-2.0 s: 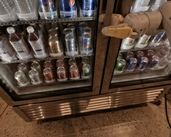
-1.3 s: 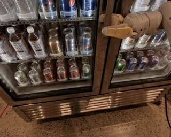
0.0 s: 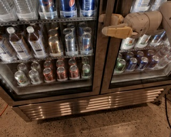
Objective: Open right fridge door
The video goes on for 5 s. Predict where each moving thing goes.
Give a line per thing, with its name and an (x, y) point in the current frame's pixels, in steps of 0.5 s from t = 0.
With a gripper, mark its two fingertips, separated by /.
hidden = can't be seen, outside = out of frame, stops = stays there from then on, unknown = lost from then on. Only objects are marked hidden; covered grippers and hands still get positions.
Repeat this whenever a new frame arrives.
robot gripper: (100, 18)/(103, 31) (100, 18)/(104, 33) (100, 18)/(107, 39) (100, 18)/(118, 48) (100, 18)/(122, 51) stops

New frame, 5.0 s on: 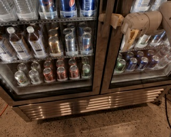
robot gripper: (100, 18)/(122, 51) (101, 17)/(123, 51) (104, 15)/(127, 53) (106, 15)/(125, 53) (112, 11)/(126, 55) (113, 12)/(126, 57) (124, 15)/(130, 62) (139, 19)/(135, 68) (140, 26)/(135, 62) (134, 34)/(132, 49) (133, 39)/(133, 42)

